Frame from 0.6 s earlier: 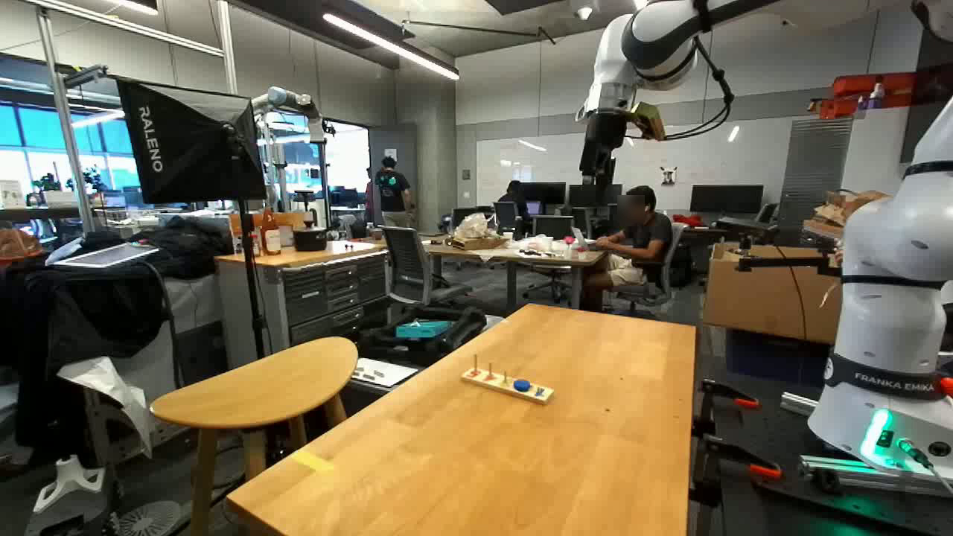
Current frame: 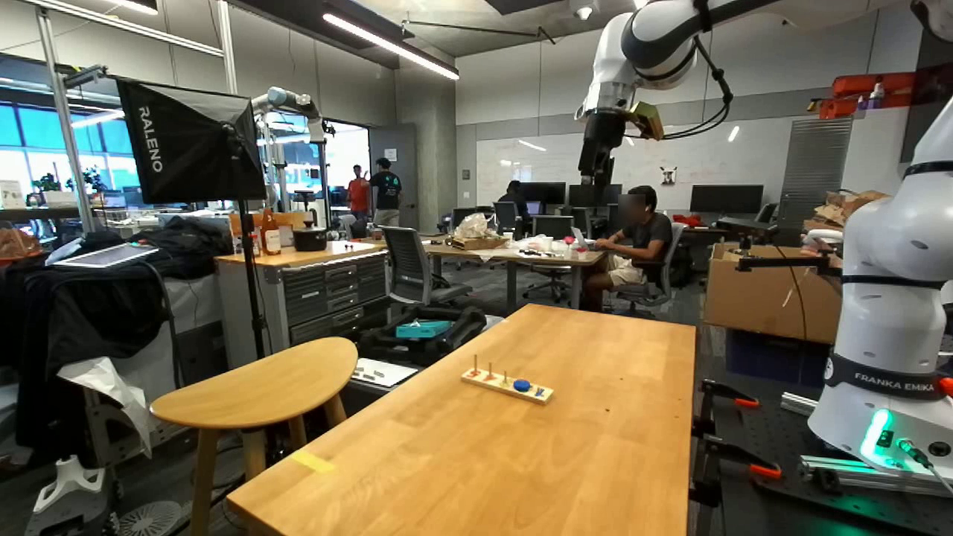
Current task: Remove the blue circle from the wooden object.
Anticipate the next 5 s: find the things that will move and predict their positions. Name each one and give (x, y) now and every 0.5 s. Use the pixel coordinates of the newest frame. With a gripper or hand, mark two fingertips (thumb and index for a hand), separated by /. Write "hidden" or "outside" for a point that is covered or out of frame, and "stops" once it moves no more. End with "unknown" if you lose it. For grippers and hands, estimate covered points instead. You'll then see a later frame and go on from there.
blue circle: (521, 386) (521, 386) (521, 386) (521, 386) (521, 386) (521, 386) (521, 386) (521, 385) (519, 381) (514, 366) (523, 336)
human hand: outside outside outside (732, 306)/(722, 313) (724, 317)/(712, 323) (722, 320)/(711, 326) (720, 323)/(710, 329) (720, 322)/(709, 330) (726, 312)/(715, 317) (745, 292)/(733, 298) (752, 323)/(742, 331)
gripper: (596, 203)/(585, 198) (563, 231)/(552, 234) (548, 288)/(537, 300) (543, 330)/(532, 344) (535, 347)/(522, 362) (531, 362)/(517, 377) (529, 366)/(515, 383) (529, 374)/(516, 391) (522, 380)/(515, 389) (513, 361)/(506, 369) (524, 329)/(516, 335)

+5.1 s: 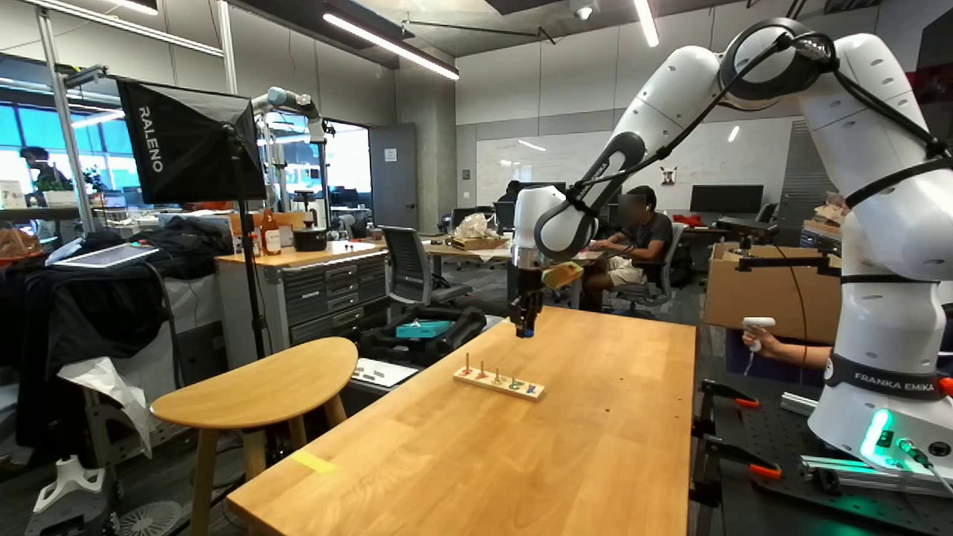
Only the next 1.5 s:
blue circle: (524, 332) (536, 346) (549, 360) (557, 369)
human hand: (753, 328)/(743, 335) (771, 297)/(760, 304) (788, 266)/(777, 274) (800, 246)/(788, 253)
gripper: (529, 331)/(521, 336) (554, 351)/(546, 358) (547, 334)/(532, 345) (544, 267)/(532, 276)

